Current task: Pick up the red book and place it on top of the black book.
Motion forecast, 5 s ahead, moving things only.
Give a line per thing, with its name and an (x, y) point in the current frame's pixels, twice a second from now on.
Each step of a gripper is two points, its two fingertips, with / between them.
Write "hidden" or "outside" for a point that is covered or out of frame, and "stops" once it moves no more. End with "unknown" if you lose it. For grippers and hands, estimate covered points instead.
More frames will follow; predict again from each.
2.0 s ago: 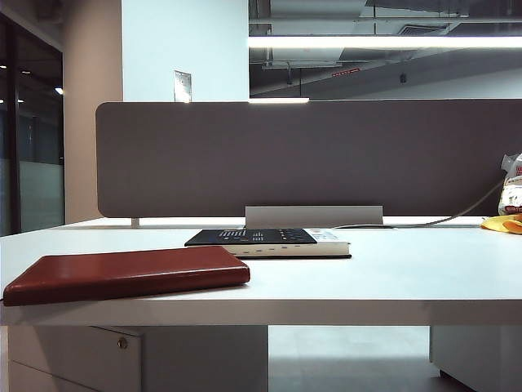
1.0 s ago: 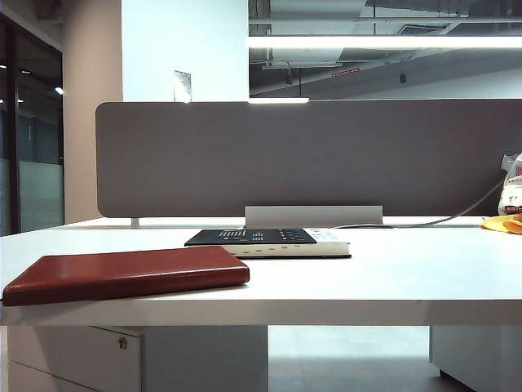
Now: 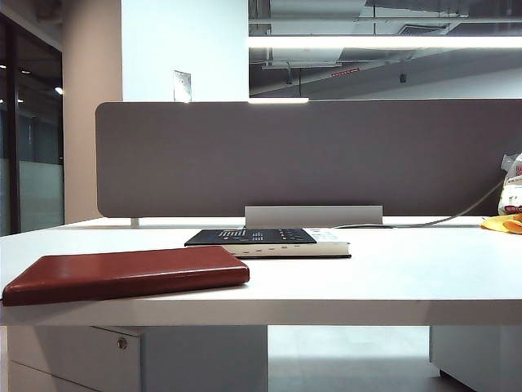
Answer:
red book: (128, 274) (128, 274) (128, 274) (128, 274) (128, 274) (129, 274) (137, 270) (148, 264) (164, 244) (177, 219) (189, 188)
robot's left gripper: outside outside outside/(12, 295) outside/(19, 274) (8, 314)/(36, 267) (13, 327)/(40, 284) (30, 314)/(53, 275) (52, 290)/(57, 280) (74, 242)/(78, 232) (90, 214)/(92, 205) (103, 181)/(105, 172)

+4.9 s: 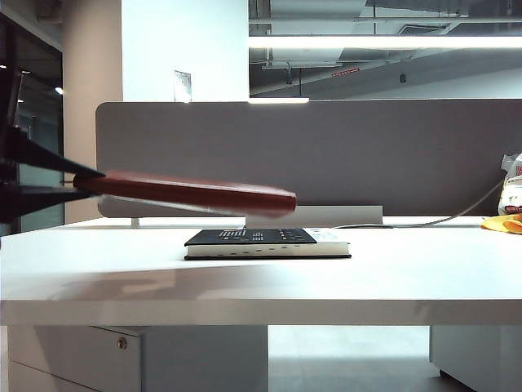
red book: (186, 194) (196, 175) (224, 199) (233, 161) (237, 167) (250, 173) (254, 176) (255, 199) (257, 206) (259, 212) (271, 212)
robot's left gripper: (100, 190)/(102, 181) (114, 163)/(115, 155) (144, 188)/(146, 179) (157, 152)/(159, 144) (162, 149)/(163, 142) (177, 162)/(178, 154) (186, 165)/(188, 158) (190, 187)/(191, 180) (195, 189)/(197, 183) (197, 203)/(199, 196) (212, 203)/(213, 196)

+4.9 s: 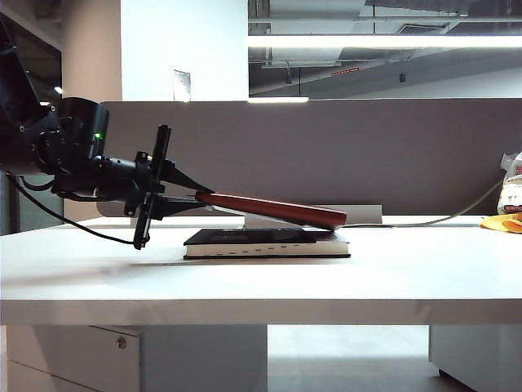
red book: (272, 212) (269, 215) (266, 217) (261, 221) (261, 223) (260, 227) stops
robot's left gripper: (211, 200)/(213, 194) (209, 206)/(211, 200) (207, 210)/(209, 204) (202, 219)/(208, 198) (199, 225)/(209, 196) (182, 231)/(192, 199) (176, 226)/(186, 194) (169, 178)/(171, 169) (139, 166)/(140, 165) (109, 168)/(110, 167) (67, 163)/(68, 162)

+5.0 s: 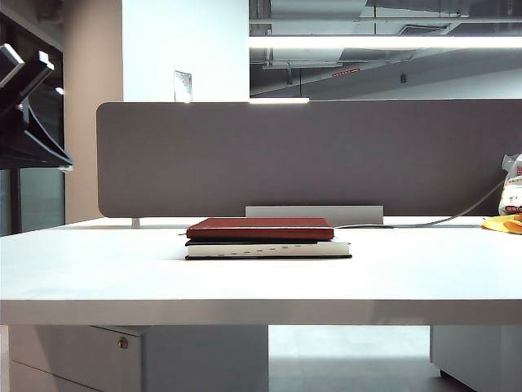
robot's left gripper: (66, 163)/(67, 162) (41, 166)/(42, 165) (17, 169)/(18, 168) (7, 174)/(9, 173) outside outside outside outside outside outside outside

